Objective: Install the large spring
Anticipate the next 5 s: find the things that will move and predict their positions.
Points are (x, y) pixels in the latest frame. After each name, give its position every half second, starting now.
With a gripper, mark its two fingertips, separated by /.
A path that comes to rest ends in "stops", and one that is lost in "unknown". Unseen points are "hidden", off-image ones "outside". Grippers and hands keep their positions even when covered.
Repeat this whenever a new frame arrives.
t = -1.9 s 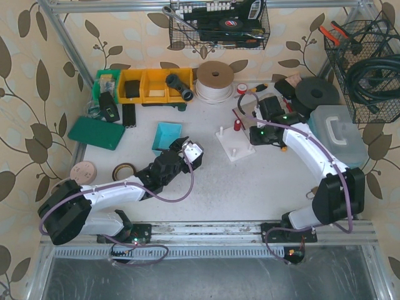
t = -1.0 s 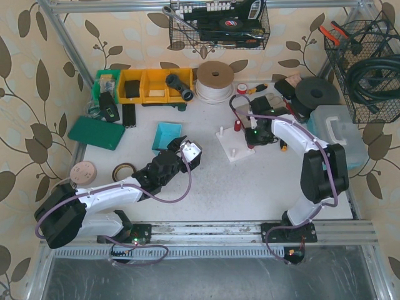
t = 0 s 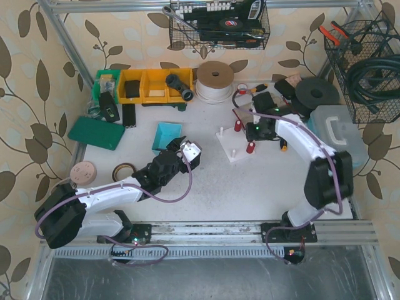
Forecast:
large red spring: hidden hidden (173, 150) (173, 150) (173, 150) (173, 148) (174, 146) (174, 144) (174, 144) (174, 144) (173, 140)
robot's left gripper: (185, 138)/(199, 152) (160, 122)/(180, 131) (148, 123)/(162, 128) (163, 131)/(171, 138) (165, 142)/(171, 149) (166, 141)/(172, 149) (166, 139)/(170, 144) (166, 135)/(168, 137) (165, 134)/(170, 141) (165, 137)/(174, 147) (163, 133)/(169, 142)
robot's right gripper: (247, 137)/(260, 136) (244, 138)/(266, 137) (240, 142)/(261, 141) stops

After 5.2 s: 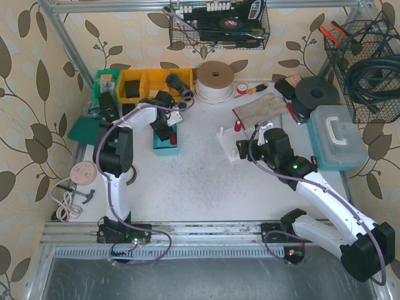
large red spring: (173, 139) (174, 138) (174, 138) (174, 138) (175, 138) (171, 138) (171, 137) hidden (204, 155) (213, 157) (214, 157)
robot's left gripper: (161, 130)/(168, 139) (160, 128)/(169, 135) (164, 121)/(170, 122) (169, 129)/(174, 129) (171, 137)/(178, 137) (169, 139)/(175, 139) (167, 128)/(173, 129) (181, 128)/(187, 132) (206, 152)/(209, 158) (212, 155)/(214, 163) (213, 156)/(215, 164)
robot's right gripper: (237, 142)/(258, 140) (238, 142)/(259, 140) (238, 142)/(259, 140) (238, 142)/(259, 140) (238, 142)/(259, 140) (238, 142)/(259, 139) (239, 142)/(260, 140) (236, 140)/(257, 137) (221, 153)/(232, 150) (210, 160)/(220, 158) (209, 159)/(212, 158)

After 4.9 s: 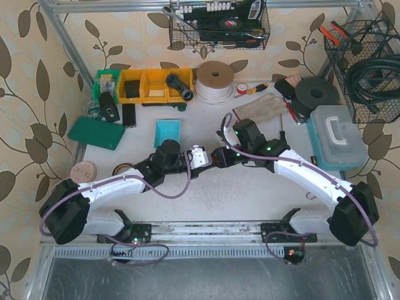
large red spring: (214, 159) (217, 146) hidden hidden hidden (221, 131) stops
robot's left gripper: (214, 157)/(216, 165) (203, 143)/(212, 160) (178, 146)/(192, 161) (179, 148)/(193, 163) (179, 148)/(193, 163) (179, 148)/(193, 163) (163, 128)/(183, 135) (162, 127)/(172, 130) (166, 137)/(173, 144) (167, 143)/(172, 152) (168, 137)/(169, 140)
robot's right gripper: (207, 160)/(213, 159) (215, 146)/(220, 144) (221, 124)/(227, 122) (221, 124)/(226, 122) (219, 128)/(224, 126) (216, 127)/(226, 124) (228, 127)/(247, 123) (235, 144)/(259, 140) (233, 140)/(256, 137) stops

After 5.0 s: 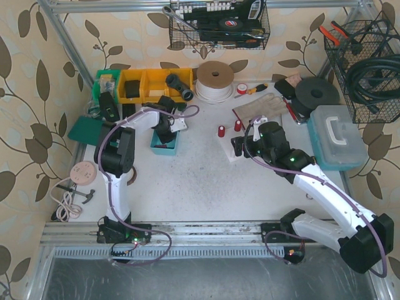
robot's left gripper: (168, 138)/(170, 141) (164, 128)/(165, 130) (159, 114)/(165, 117) (159, 118)/(166, 120) (152, 128)/(158, 127) (147, 137)/(159, 138) (150, 142)/(157, 143) (155, 142)/(156, 142) (156, 137)/(157, 137) (157, 135)/(157, 135) (153, 125)/(159, 130)
robot's right gripper: (232, 140)/(255, 137) (232, 141)/(254, 137) (232, 141)/(255, 137) (232, 141)/(255, 137) (235, 135)/(258, 135) (237, 142)/(262, 141) (235, 141)/(259, 137) (235, 142)/(260, 137) (236, 143)/(260, 138) (238, 145)/(262, 140) (240, 146)/(264, 141)

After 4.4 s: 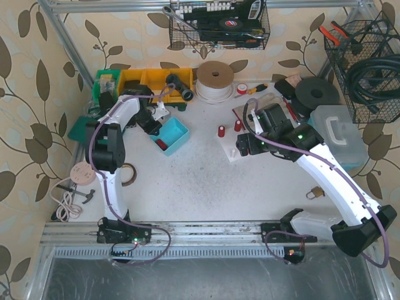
large red spring: (161, 144) (161, 145) (160, 145) (160, 145) (160, 145) (160, 145) (163, 142) (167, 139) (167, 139) (168, 139) hidden
robot's left gripper: (157, 134)/(157, 135) (153, 126)/(159, 131) (143, 111)/(151, 110) (161, 131)/(168, 126) (156, 140)/(164, 135) (161, 147)/(169, 143) (162, 146)/(170, 141) (166, 134)/(174, 129) (165, 144)/(173, 140) (167, 142)/(172, 139) (165, 116)/(172, 115)
robot's right gripper: (237, 145)/(262, 140) (239, 146)/(264, 141) (243, 145)/(268, 140) (247, 145)/(272, 141) (250, 146)/(276, 142) (250, 146)/(276, 142) (251, 147)/(277, 143) (251, 147)/(276, 143) (250, 147)/(276, 143) (251, 146)/(276, 143) (251, 140)/(278, 139)

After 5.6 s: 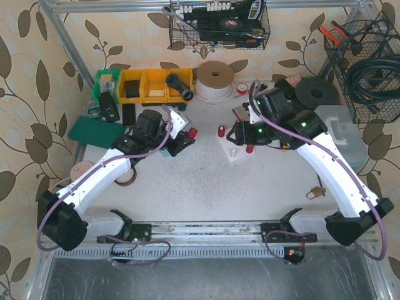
large red spring: (191, 134) (208, 141) (217, 139) (226, 136) hidden hidden hidden hidden (233, 154) stops
robot's left gripper: (190, 135)/(194, 140) (207, 139)/(209, 146) (212, 135)/(214, 142) (205, 131)/(211, 146) (167, 138)/(185, 145) (161, 142)/(180, 147) (160, 142)/(179, 147) (160, 142)/(179, 147) (160, 142)/(179, 147) (148, 132)/(170, 137) (124, 144)/(146, 147)
robot's right gripper: (227, 137)/(241, 138) (205, 133)/(218, 134) (205, 136)/(216, 137) (214, 134)/(219, 134) (229, 134)/(235, 134) (231, 143)/(236, 142) (233, 148)/(238, 147) (231, 149)/(236, 148) (228, 153)/(241, 151) (238, 130)/(265, 126) (255, 146)/(282, 141)

